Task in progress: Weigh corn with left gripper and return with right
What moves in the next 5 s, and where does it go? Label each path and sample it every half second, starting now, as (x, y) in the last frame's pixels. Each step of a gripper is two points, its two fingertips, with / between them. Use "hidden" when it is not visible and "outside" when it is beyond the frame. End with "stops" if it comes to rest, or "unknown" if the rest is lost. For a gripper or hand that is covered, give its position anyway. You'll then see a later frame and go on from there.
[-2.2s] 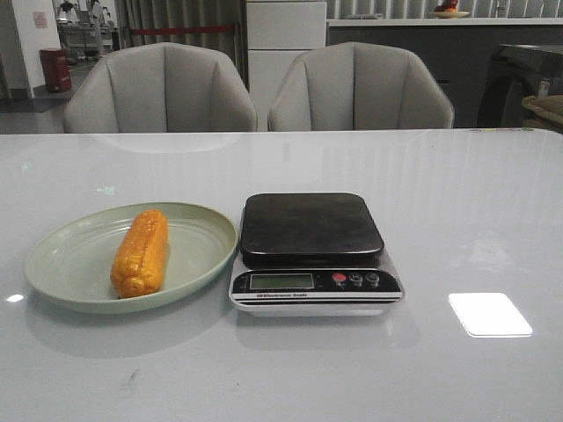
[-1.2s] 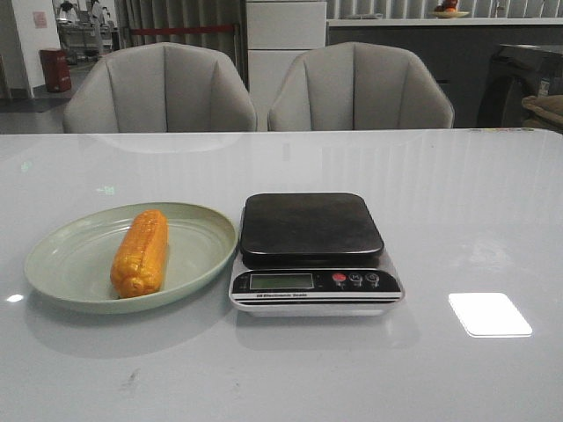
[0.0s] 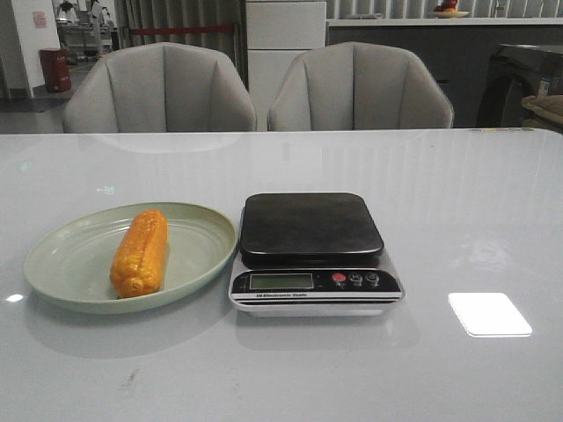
orange corn cob: (141, 253) (141, 253) (141, 253) (141, 253) (142, 253) (156, 247) (237, 210) (297, 205) (307, 209) stops
robot's left gripper: outside outside outside (45, 167)/(103, 165) (96, 235)/(156, 233) (146, 258)/(178, 258) (238, 176)/(267, 171) (295, 216)/(334, 207) (303, 197)/(343, 185) (229, 138)/(275, 129) (5, 42)/(52, 26)

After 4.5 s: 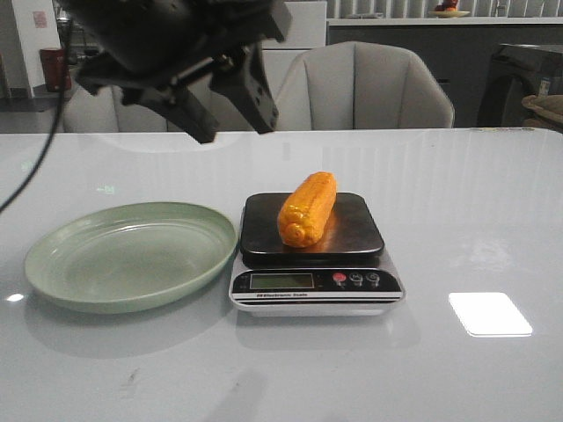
robot's left gripper: (235, 140)/(281, 132) (18, 47)/(66, 31) outside stops
robot's right gripper: outside outside outside outside outside outside outside outside (448, 48)/(528, 73) (306, 117)/(380, 134) (277, 179)/(345, 188)

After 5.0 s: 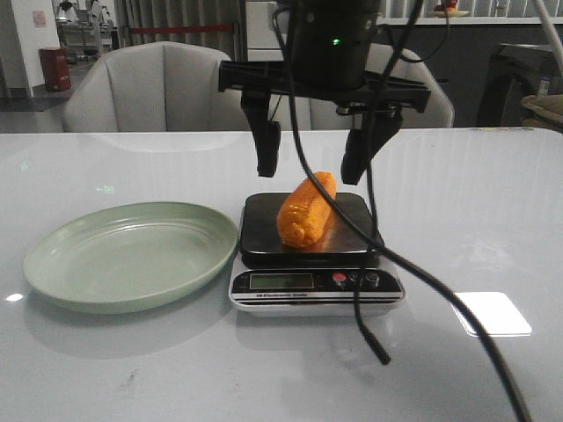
orange corn cob: (307, 209) (306, 209) (214, 188) (139, 240) (123, 255) (120, 255) stops
robot's right gripper: (276, 180)/(344, 189) (283, 225)/(333, 229) (198, 191)/(243, 201) (101, 251)/(153, 262) (147, 203)/(208, 215) (221, 171)/(276, 175) (339, 161)/(390, 165) (448, 124)/(508, 128) outside outside outside

